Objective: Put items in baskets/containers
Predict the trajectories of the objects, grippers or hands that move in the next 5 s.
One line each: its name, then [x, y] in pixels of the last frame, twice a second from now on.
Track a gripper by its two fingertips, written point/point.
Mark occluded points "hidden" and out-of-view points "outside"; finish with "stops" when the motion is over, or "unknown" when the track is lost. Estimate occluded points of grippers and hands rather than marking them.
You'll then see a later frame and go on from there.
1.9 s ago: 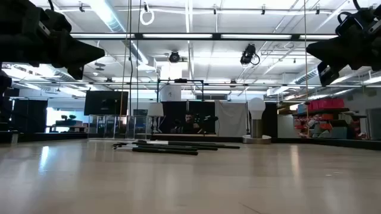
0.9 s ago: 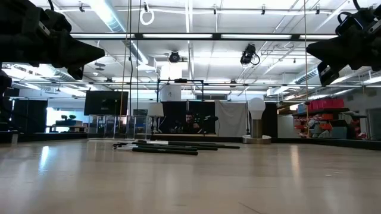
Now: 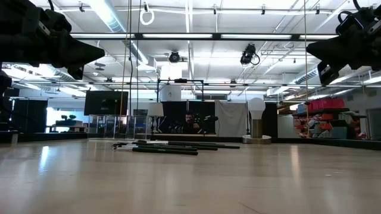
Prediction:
large fluffy makeup brush: [176, 143] [176, 143] [176, 143] [176, 143] [176, 143] [176, 143] [182, 143] [180, 136] [163, 79] [154, 34] [154, 29]
robot's left gripper: [104, 56]/[103, 55] [104, 56]/[103, 55] [104, 56]/[103, 55] [104, 56]/[103, 55] [104, 56]/[103, 55] [104, 56]/[103, 55] [104, 56]/[103, 55] [104, 55]/[103, 54] [96, 48]/[95, 46] [114, 41]/[112, 40] [154, 31]/[147, 22]
robot's right gripper: [309, 46]/[308, 48] [300, 29]/[299, 31] [272, 76]/[272, 77] [214, 89]/[215, 92] [185, 131]/[187, 130] [188, 148]/[189, 146] [193, 151]/[193, 151] [197, 140]/[197, 139] [169, 90]/[169, 91] [165, 42]/[165, 43] [165, 45]/[165, 46]

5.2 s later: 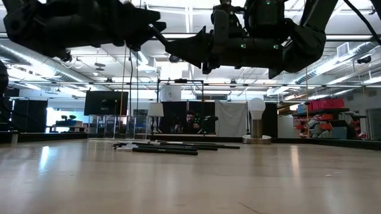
large fluffy makeup brush: [155, 30] [147, 44] [139, 58] [133, 75] [130, 97] [127, 119] [128, 120] stops
robot's left gripper: [167, 26]/[161, 18] [165, 23]/[164, 21] [164, 42]/[163, 40] [134, 77]/[135, 77] [128, 98]/[130, 97] [131, 111]/[133, 110] [127, 117]/[132, 115] [123, 87]/[129, 84] [148, 63]/[149, 58] [133, 74]/[132, 67] [130, 66]/[127, 57]
robot's right gripper: [165, 46]/[165, 48] [174, 51]/[174, 52] [176, 67]/[177, 72] [180, 87]/[184, 92] [180, 86]/[183, 91] [180, 86]/[183, 91] [180, 86]/[183, 91] [180, 87]/[183, 91] [195, 121]/[198, 122] [201, 143]/[202, 142] [199, 163]/[200, 161]

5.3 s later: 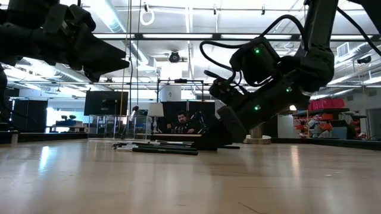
slim black makeup brush: [174, 147] [192, 126] [195, 88] [169, 17] [169, 17] [170, 25] [142, 58] [128, 80] [113, 102] [102, 120] [104, 122]
robot's left gripper: [129, 64]/[125, 56] [129, 51]/[123, 44] [130, 59]/[119, 54] [164, 29]/[155, 22] [182, 16]/[180, 12] [176, 21]/[176, 20] [145, 61]/[145, 60] [119, 82]/[120, 82] [108, 100]/[109, 100] [108, 114]/[110, 115] [105, 108]/[109, 108]
robot's right gripper: [200, 166]/[201, 165] [208, 148]/[208, 147] [205, 92]/[205, 92] [187, 34]/[187, 34] [187, 33]/[187, 34] [186, 49]/[186, 52] [201, 69]/[202, 76] stops

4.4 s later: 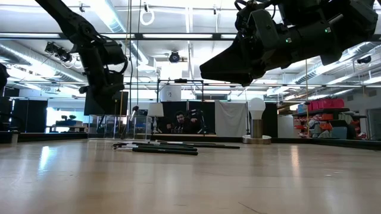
slim black makeup brush: [156, 151] [156, 151] [156, 151] [156, 151] [156, 151] [156, 151] [156, 151] [155, 151] [173, 135] [170, 69] [155, 13]
robot's left gripper: [108, 113]/[109, 113] [106, 113]/[110, 114] [113, 75]/[117, 74] [134, 80]/[134, 76] [132, 85]/[132, 81] [136, 77]/[135, 72] [126, 63]/[123, 57] [123, 60]/[121, 53] [106, 49]/[99, 43] [112, 62]/[102, 56] [151, 12]/outside
robot's right gripper: [200, 70]/[201, 76] [200, 70]/[201, 76] [200, 72]/[201, 78] [201, 74]/[202, 80] [177, 102]/[181, 106] [149, 139]/[153, 139] [148, 160]/[153, 157] [148, 174]/[148, 174] [161, 153]/[161, 153] [164, 45]/[164, 46] [147, 4]/[147, 5]

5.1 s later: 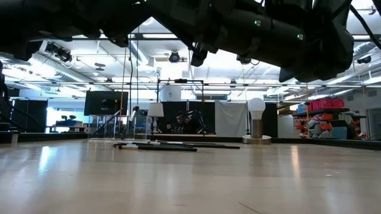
large fluffy makeup brush: [129, 122] [129, 122] [129, 122] [129, 122] [129, 122] [129, 122] [122, 122] stops
slim black makeup brush: [156, 12] [151, 8] [145, 30] [143, 55] [142, 93] [137, 117] [137, 121] stops
robot's left gripper: [155, 7]/outside outside [141, 16]/[141, 15] [145, 44]/[145, 44] [146, 84]/[147, 84] [143, 106]/[144, 106] [144, 111]/[145, 111] [146, 102]/[150, 102] [137, 108]/[137, 108] [139, 114]/[139, 114] [147, 105]/[147, 105]
robot's right gripper: [147, 3]/[147, 4] outside [193, 42]/[195, 48] [212, 45]/[213, 53] [212, 45]/[213, 53] [212, 45]/[213, 53] [212, 47]/[213, 55] [212, 48]/[213, 56] [212, 48]/[213, 56] [212, 48]/[213, 56] [213, 54]/[214, 62]

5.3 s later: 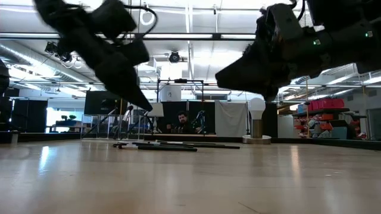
thin black makeup brush: [182, 143] [182, 143] [182, 143] [182, 143] [182, 143] [182, 143] [182, 143] [182, 143] [182, 143] [178, 124] [168, 78]
robot's left gripper: [150, 110]/[150, 110] [115, 99]/[115, 99] [113, 100]/[113, 100] [114, 99]/[114, 99] [115, 98]/[114, 98] [115, 98]/[114, 97] [115, 98]/[115, 97] [115, 97]/[115, 97] [115, 97]/[115, 97] [106, 78]/[106, 78] [110, 73]/[109, 71]
robot's right gripper: [214, 80]/[216, 86] [159, 110]/[165, 112] [169, 126]/[175, 125] [163, 146]/[168, 145] [170, 139]/[175, 137] [170, 146]/[173, 144] [168, 140]/[171, 138] [161, 149]/[165, 147] [165, 161]/[165, 161] [160, 142]/[160, 142] [162, 72]/[162, 72]

